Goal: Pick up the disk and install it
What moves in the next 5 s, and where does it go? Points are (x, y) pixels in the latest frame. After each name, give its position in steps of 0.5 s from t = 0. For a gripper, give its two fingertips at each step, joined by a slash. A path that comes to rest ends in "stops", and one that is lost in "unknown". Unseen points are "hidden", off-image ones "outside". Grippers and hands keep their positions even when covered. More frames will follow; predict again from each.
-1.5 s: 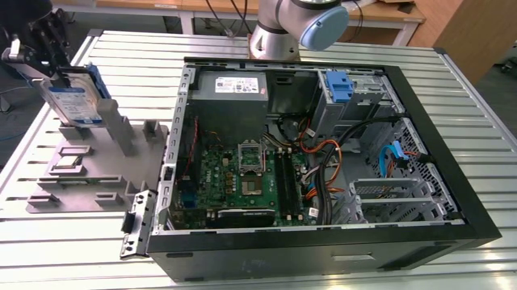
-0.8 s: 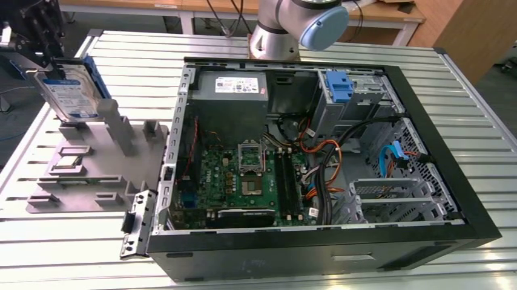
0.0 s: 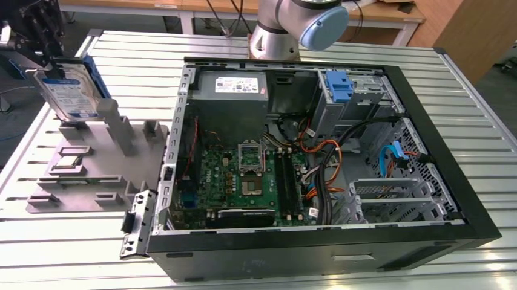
robot gripper: (55, 77)/(58, 70) (54, 76)/(58, 69) (54, 75)/(57, 68) (54, 74)/(57, 68) (53, 73)/(56, 67) (52, 71)/(55, 65) (51, 70)/(54, 64) (50, 69)/(54, 63) stops

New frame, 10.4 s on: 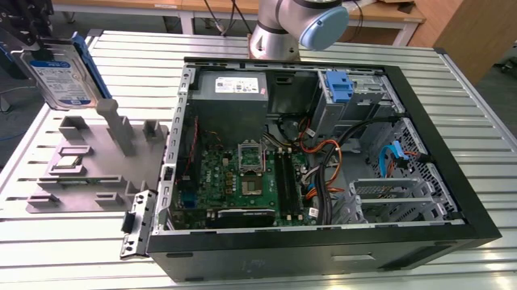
hard disk in blue caddy: (64, 74) (64, 74) (63, 73) (62, 70) (60, 67) (58, 64) (56, 60) (52, 55) (49, 50) stops
robot gripper: (44, 59)/(47, 52) (43, 58)/(46, 52) (42, 57)/(45, 50) (40, 53)/(43, 47) (37, 50)/(41, 43) (35, 47)/(38, 40) (31, 41)/(35, 35) (27, 35)/(31, 29) (23, 29)/(27, 23) stops

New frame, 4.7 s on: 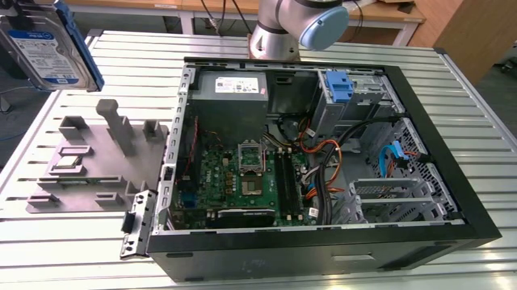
hard disk in blue caddy: (49, 49) (47, 46) (44, 42) (42, 37) (40, 32) (38, 28) (37, 27) (37, 27) (35, 25) (34, 22) (32, 19)
robot gripper: (23, 28)/(27, 22) (20, 24)/(24, 18) (16, 19)/(20, 13) (12, 13)/(16, 7) (9, 7)/(13, 2) outside outside outside outside outside outside

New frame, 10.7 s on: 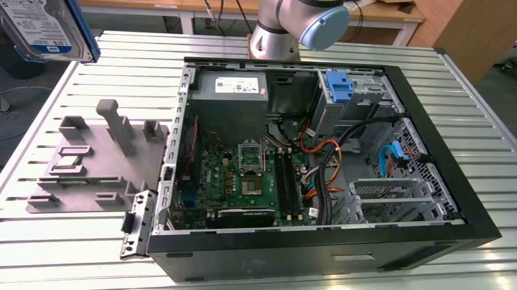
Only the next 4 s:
hard disk in blue caddy: (40, 13) (42, 13) (45, 13) (48, 13) (51, 13) (54, 13) stops

